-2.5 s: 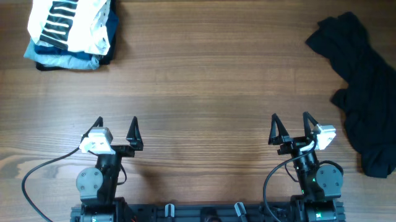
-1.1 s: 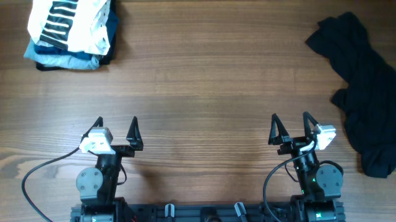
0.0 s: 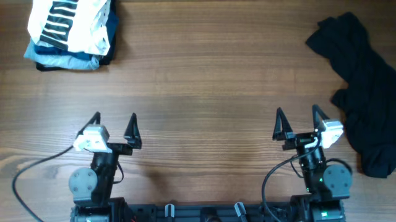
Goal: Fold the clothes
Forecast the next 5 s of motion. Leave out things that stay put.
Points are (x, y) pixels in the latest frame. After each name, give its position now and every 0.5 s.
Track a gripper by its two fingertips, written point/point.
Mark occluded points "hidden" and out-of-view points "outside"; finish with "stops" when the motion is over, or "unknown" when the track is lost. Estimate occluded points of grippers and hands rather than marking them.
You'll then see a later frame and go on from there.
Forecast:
black t-shirt: (365, 91) (365, 91) (365, 91) (365, 91) (361, 91) (289, 109) (232, 126) (229, 128) (229, 128) (229, 128) (214, 116)
robot's left gripper: (99, 112)/(133, 113) (93, 78)/(126, 71) (116, 87)/(143, 80) (117, 87)/(144, 80) (123, 78)/(133, 76) (97, 66)/(113, 63) (83, 71)/(99, 65) (186, 39)/(209, 46) (229, 50)/(247, 65) (221, 53)/(225, 56) (132, 37)/(132, 37)
robot's right gripper: (280, 108)/(312, 105) (271, 63)/(304, 63) (312, 76)/(335, 89) (336, 91)/(353, 101) (323, 97)/(324, 97) (212, 104)/(212, 104) (185, 132)/(200, 122) (295, 55)/(318, 65) (292, 66)/(315, 75) (293, 65)/(315, 74) (275, 75)/(294, 82)

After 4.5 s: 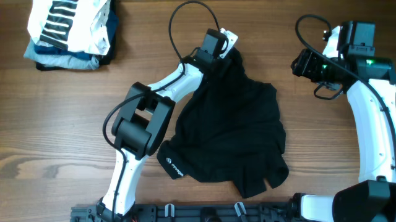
black t-shirt: (229, 128) (214, 116) (184, 117) (188, 113) (231, 72) (220, 72) (216, 73) (216, 73) (216, 73) (209, 75) (209, 82)
robot's left gripper: (221, 53)/(225, 56) (132, 37)/(132, 37) (86, 70)/(86, 70) (98, 69)/(98, 69) (130, 65)/(130, 64) (129, 46)/(129, 46) (117, 45)/(117, 45) (117, 46)/(117, 46) (117, 47)/(117, 47) (115, 47)/(115, 47) (66, 22)/(66, 22)
robot's right gripper: (293, 65)/(315, 74) (275, 75)/(294, 82) (242, 126)/(259, 128) (247, 122)/(248, 122) (305, 47)/(305, 47) (263, 66)/(283, 70) (218, 97)/(234, 97) (218, 96)/(234, 97) (213, 98)/(227, 98) (246, 80)/(246, 80) (389, 23)/(389, 23)

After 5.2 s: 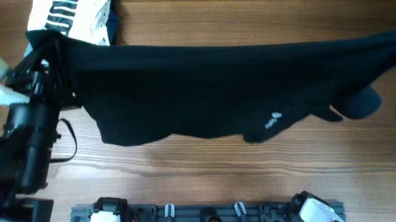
black t-shirt: (209, 85) (244, 32) (240, 41) (235, 51) (228, 69) (226, 78) stops
robot's left gripper: (54, 33)/(54, 33) outside (132, 13)/(132, 13) (126, 77)/(126, 77) (131, 118)/(131, 117) (138, 79)/(138, 78) (141, 77)/(146, 74) (123, 43)/(153, 36) (139, 27)/(165, 28) (146, 39)/(167, 41) (150, 49)/(150, 49)
robot's right gripper: outside outside outside (330, 48)/(330, 48) (299, 129)/(299, 129) (307, 104)/(307, 104) (302, 90)/(312, 96) (309, 51)/(334, 58) (299, 48)/(325, 53) (297, 50)/(321, 54) (282, 20)/(300, 21)

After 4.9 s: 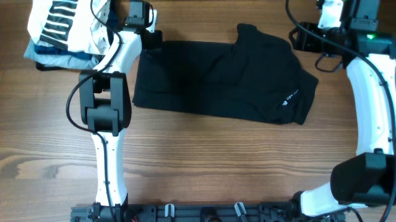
black t-shirt: (226, 78) (229, 79) (228, 80) (225, 83) (225, 83) (224, 81) (222, 78) (222, 77) (222, 77) (222, 80) (219, 85)
robot's left gripper: (154, 43)/(155, 43) (143, 63)/(143, 63) (142, 64)/(143, 64) (142, 64)/(142, 64) (142, 64)/(142, 64) (142, 64)/(143, 64) (131, 44)/(131, 44) (130, 51)/(130, 51) (130, 53)/(130, 53) (130, 52)/(130, 52) (127, 56)/(127, 56)
robot's right gripper: (290, 34)/(309, 36) (265, 29)/(283, 32) (271, 46)/(271, 46) (248, 68)/(265, 68) (254, 38)/(271, 39) (249, 46)/(252, 46) (274, 7)/(274, 7) (251, 9)/(269, 9) (243, 23)/(260, 22) (254, 25)/(254, 25) (277, 51)/(277, 51)

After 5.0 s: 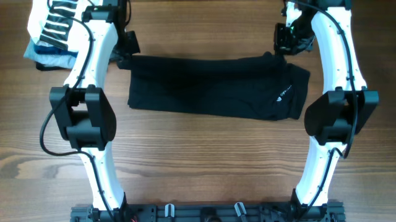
black t-shirt: (219, 86) (223, 92) (223, 92) (224, 92) (230, 92) (236, 92) (239, 91) (240, 91) (252, 87) (266, 81) (251, 83)
robot's left gripper: (126, 57)/(126, 57) (129, 86)/(138, 84) (131, 83)/(156, 82) (137, 93)/(143, 93) (131, 85)/(131, 85) (196, 69)/(196, 69) (205, 79)/(233, 82) (144, 87)/(172, 82) (126, 88)/(153, 81) stops
robot's right gripper: (277, 53)/(277, 53) (270, 81)/(279, 83) (263, 76)/(284, 77) (261, 72)/(278, 74) (255, 68)/(266, 70) (254, 67)/(265, 70) (270, 58)/(283, 63) (286, 87)/(300, 93) (276, 93)/(276, 93) (287, 74)/(287, 74) (217, 82)/(237, 81)

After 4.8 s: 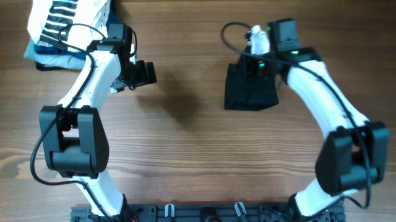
black t-shirt: (251, 84) (251, 82) (251, 82) (252, 83) (249, 74) (192, 22) (89, 3) (74, 8) (75, 14) (77, 17) (74, 22)
robot's left gripper: (125, 87)/(153, 81) (126, 86)/(153, 80) (178, 70)/(202, 70) (216, 77)/(239, 80) (241, 88)/(242, 88) (180, 15)/(181, 15) outside (71, 18)/(71, 17) (30, 17)/outside (53, 6)/(82, 2) (13, 6)/(50, 0)
robot's right gripper: (233, 69)/(237, 69) (211, 82)/(230, 79) (287, 37)/(313, 45) (298, 42)/(324, 52) (299, 44)/(326, 53) (297, 47)/(324, 57) (287, 69)/(312, 80) (287, 70)/(311, 81) (288, 69)/(312, 79) (276, 67)/(301, 75) (296, 32)/(328, 34)

